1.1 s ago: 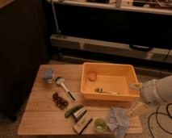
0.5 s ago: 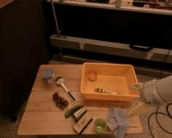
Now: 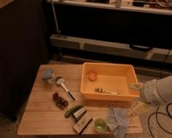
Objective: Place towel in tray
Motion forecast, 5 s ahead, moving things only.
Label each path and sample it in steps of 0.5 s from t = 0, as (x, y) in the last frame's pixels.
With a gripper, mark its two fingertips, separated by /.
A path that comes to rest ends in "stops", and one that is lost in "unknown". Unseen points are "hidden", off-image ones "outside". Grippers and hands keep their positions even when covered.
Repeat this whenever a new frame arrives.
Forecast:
robot's right gripper: (125, 112)/(127, 88) (125, 112)/(127, 88) (125, 112)/(127, 88) (116, 119)/(117, 94) (97, 136)/(100, 111) outside/(101, 116) (102, 136)/(108, 114) (107, 134)/(111, 111) (108, 130)/(113, 109) (110, 129)/(114, 109) (109, 130)/(113, 111)

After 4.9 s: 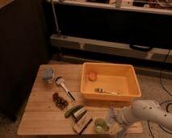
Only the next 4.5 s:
grey cloth towel: (118, 122) (118, 122) (119, 122) (122, 124) (132, 127) (138, 108) (144, 90) (130, 79) (104, 79) (91, 81)
robot's right gripper: (109, 130)/(113, 111) (109, 131)/(113, 113) (112, 125)/(113, 119) (115, 122)/(115, 121) (125, 119)/(125, 118) (138, 111)/(139, 109) (146, 85)/(147, 84) (126, 72)/(127, 71) (100, 73)/(100, 72) (85, 79)/(89, 74)

